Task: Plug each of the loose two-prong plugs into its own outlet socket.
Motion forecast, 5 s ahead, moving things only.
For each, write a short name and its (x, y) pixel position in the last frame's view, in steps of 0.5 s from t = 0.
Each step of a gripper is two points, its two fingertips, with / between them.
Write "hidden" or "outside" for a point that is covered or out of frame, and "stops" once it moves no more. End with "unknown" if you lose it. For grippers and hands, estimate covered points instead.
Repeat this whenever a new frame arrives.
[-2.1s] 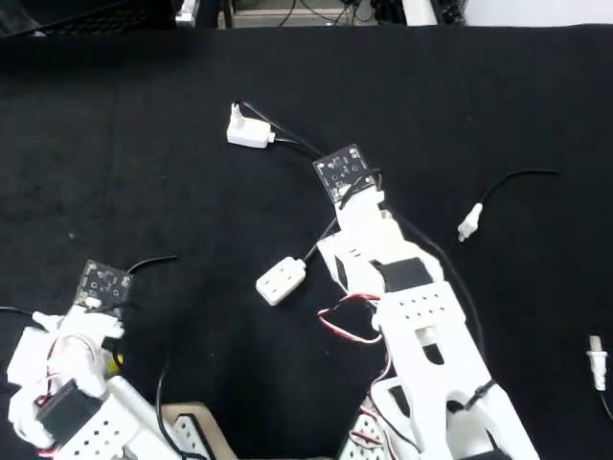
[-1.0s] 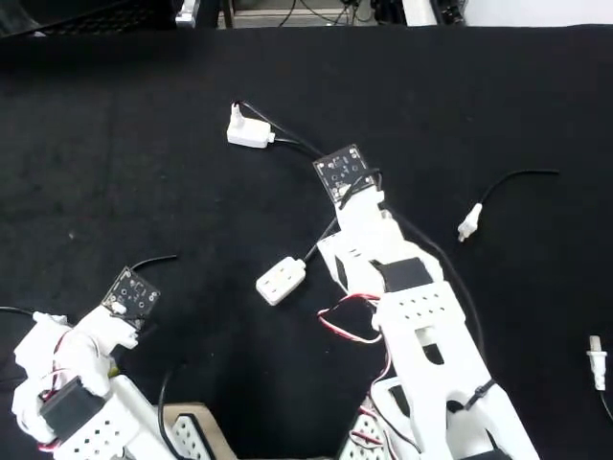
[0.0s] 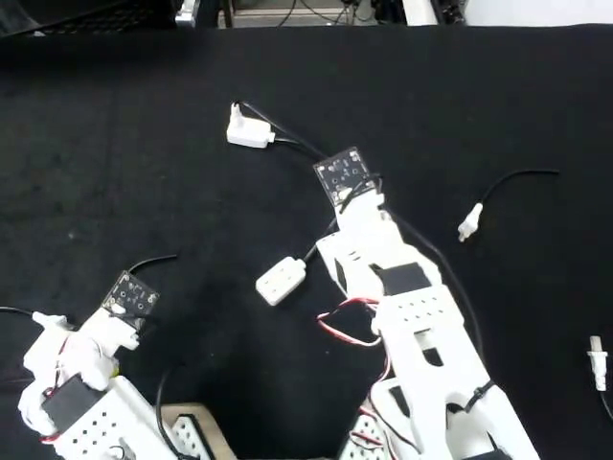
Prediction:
white two-prong plug with black cord: (117, 299) (117, 298) (118, 296) (113, 302) (111, 305) (108, 306) (104, 305) stops
left gripper: (94, 320)/(114, 336) (98, 322)/(111, 332) (98, 322)/(110, 331) (90, 324)/(107, 331) (76, 327)/(107, 336) (72, 330)/(107, 338) (70, 327)/(102, 334) (75, 324)/(101, 332) (68, 325)/(97, 336) (73, 321)/(99, 332) (79, 320)/(96, 328)

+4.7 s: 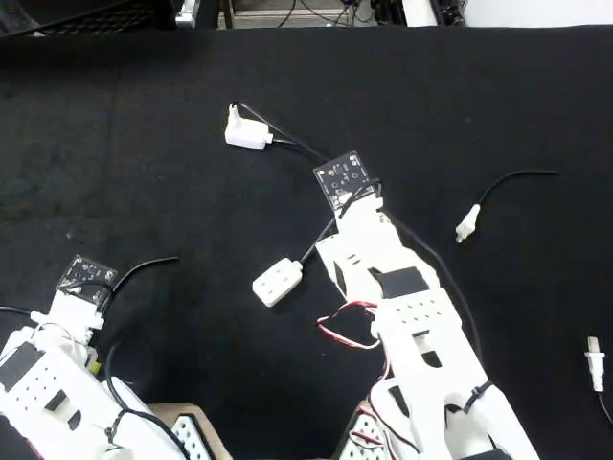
white two-prong plug with black cord: (101, 307) (99, 301) (96, 269) (113, 215) (176, 209) (238, 203) (281, 208) (288, 218) (287, 222) (278, 222) (274, 227)
left gripper: (75, 319)/(100, 331) (80, 315)/(94, 322) (81, 282)/(95, 287) (101, 228)/(117, 231) (163, 219)/(180, 224) (224, 210)/(242, 217) (265, 213)/(285, 221) (272, 224)/(291, 231) (271, 227)/(290, 234) (264, 223)/(283, 230) (264, 223)/(280, 233)
right gripper: (337, 221)/(356, 215) (337, 221)/(356, 215) (342, 220)/(361, 214) (365, 212)/(384, 207) (382, 187)/(401, 185) (399, 163)/(419, 163) (392, 149)/(411, 148) (362, 151)/(381, 148) (329, 159)/(348, 154) (304, 170)/(323, 164) (298, 176)/(317, 170)

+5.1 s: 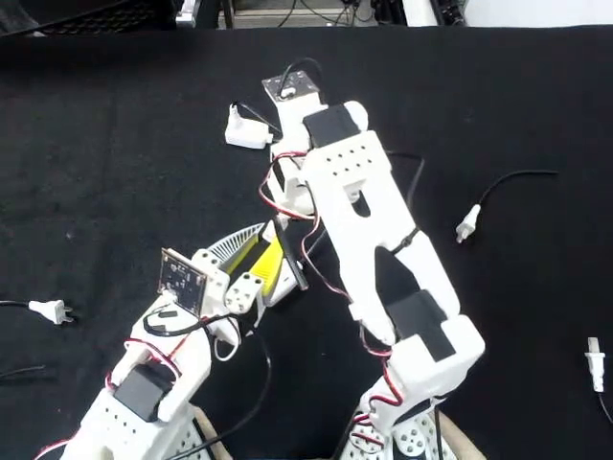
white two-prong plug with black cord: (274, 228) (268, 229) (263, 230) (257, 233) (248, 243) (254, 243) (252, 245) (252, 247) (258, 245) (254, 249) (232, 246)
left gripper: (264, 223)/(280, 234) (259, 222)/(276, 228) (256, 224)/(273, 230) (253, 226)/(270, 233) (249, 228)/(269, 236) (253, 230)/(274, 238) (252, 232)/(272, 241) (251, 233)/(271, 242) (257, 231)/(274, 240) (251, 237)/(268, 244) (224, 236)/(242, 244)
right gripper: (297, 177)/(316, 171) (296, 187)/(315, 179) (286, 190)/(304, 181) (274, 195)/(292, 185) (263, 200)/(280, 188) (273, 191)/(290, 180) (267, 204)/(284, 192) (266, 211)/(283, 199) (310, 192)/(328, 182) (433, 172)/(453, 172) (430, 210)/(450, 211)

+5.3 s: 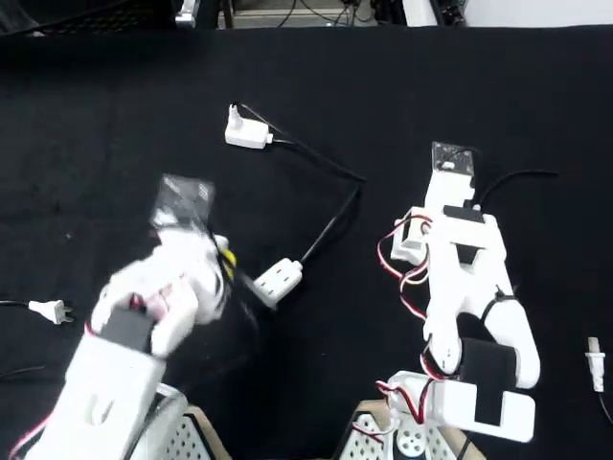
white two-prong plug with black cord: (218, 244) (198, 208) (197, 196) (181, 208) (180, 211) (204, 213) (239, 218) (239, 216) (272, 220) (328, 227) (330, 187)
left gripper: (209, 236)/(227, 243) (187, 215)/(204, 215) (187, 207)/(203, 207) (171, 221)/(187, 215) (169, 222)/(186, 217) (192, 218)/(207, 220) (231, 212)/(242, 225) (231, 208)/(241, 222) (266, 210)/(274, 225) (324, 214)/(328, 231) (326, 172)/(333, 189)
right gripper: (428, 232)/(447, 234) (428, 232)/(447, 234) (426, 231)/(445, 233) (426, 231)/(445, 233) (426, 231)/(445, 233) (425, 232)/(444, 234) (424, 234)/(443, 236) (423, 234)/(443, 236) (433, 230)/(453, 233) (450, 224)/(469, 227) (500, 213)/(518, 220)

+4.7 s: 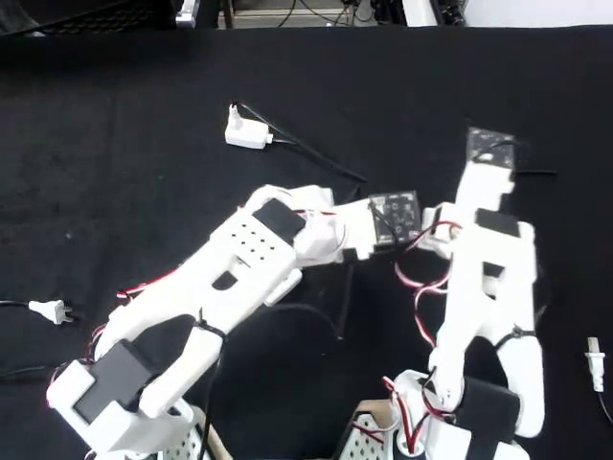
white two-prong plug with black cord: (350, 230) (328, 193) (306, 207) (309, 221) (311, 233) (314, 243) (314, 251) (310, 252) (296, 244) (274, 233) (220, 213)
white two-prong plug with black cord: (468, 222) (468, 222) hidden hidden (451, 206) stops
left gripper: (347, 216)/(350, 233) (324, 179)/(335, 194) (301, 195)/(314, 208) (306, 207)/(317, 224) (310, 218)/(320, 236) (312, 227)/(323, 246) (314, 233)/(323, 253) (309, 234)/(319, 253) (292, 228)/(304, 245) (267, 221)/(282, 234) (211, 207)/(229, 215)
right gripper: (457, 221)/(476, 225) (498, 203)/(520, 213) (449, 199)/(475, 207) (391, 202)/(414, 200) (356, 204)/(376, 196) (351, 207)/(371, 198) (344, 209)/(364, 199) (349, 205)/(369, 196) (380, 186)/(401, 181) (397, 178)/(418, 175) (355, 214)/(376, 208)

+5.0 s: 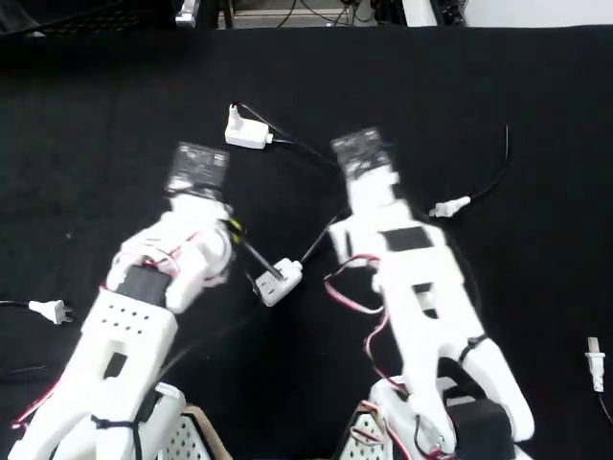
white two-prong plug with black cord: (220, 213) (191, 211) (162, 210) (163, 210) (180, 215) (184, 217) (189, 219) (227, 228) (237, 227) (212, 218) (240, 229)
white outlet socket with black cord: (278, 281) (278, 281) (278, 281) (292, 284) (288, 279) stops
left gripper: (211, 207)/(229, 215) (181, 207)/(199, 212) (151, 206)/(170, 209) (152, 206)/(170, 209) (170, 210)/(188, 215) (174, 212)/(192, 217) (178, 213)/(196, 219) (219, 221)/(235, 230) (229, 220)/(245, 230) (201, 213)/(220, 220) (232, 221)/(248, 232)
right gripper: (355, 214)/(376, 208) (339, 216)/(363, 210) (323, 218)/(349, 213) (326, 215)/(337, 212) (273, 217)/(284, 211) (280, 183)/(295, 177) (286, 150)/(305, 144) (362, 171)/(385, 169) (421, 198)/(443, 199) (425, 207)/(444, 208) (425, 207)/(444, 208)

